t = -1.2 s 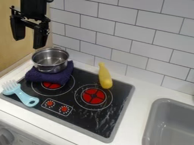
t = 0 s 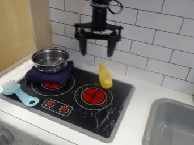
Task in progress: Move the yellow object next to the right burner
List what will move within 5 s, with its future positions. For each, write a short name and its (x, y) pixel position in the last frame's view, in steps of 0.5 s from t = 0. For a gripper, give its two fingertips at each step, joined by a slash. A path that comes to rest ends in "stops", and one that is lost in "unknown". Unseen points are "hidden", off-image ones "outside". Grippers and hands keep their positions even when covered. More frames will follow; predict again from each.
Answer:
yellow toy banana: (105, 77) (105, 77) (105, 77) (105, 77) (105, 77) (102, 71) (108, 86) (117, 108) (125, 129) (129, 138) (129, 140)
black robot gripper: (83, 55)/(109, 57) (89, 68)/(113, 69) (94, 77)/(116, 79) (95, 82)/(116, 83) (96, 85)/(114, 86) (94, 80)/(110, 82) (98, 95)/(117, 96) (105, 116)/(127, 117) (112, 137)/(136, 137) (114, 144)/(142, 144) (110, 144)/(143, 144)

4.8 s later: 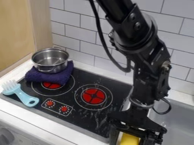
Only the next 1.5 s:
yellow toy banana: (130, 140) (129, 141) (132, 139) (135, 137)
black robot gripper: (113, 144)/(143, 144) (106, 139)/(142, 140) (102, 110)/(135, 115) (98, 80)/(128, 89)

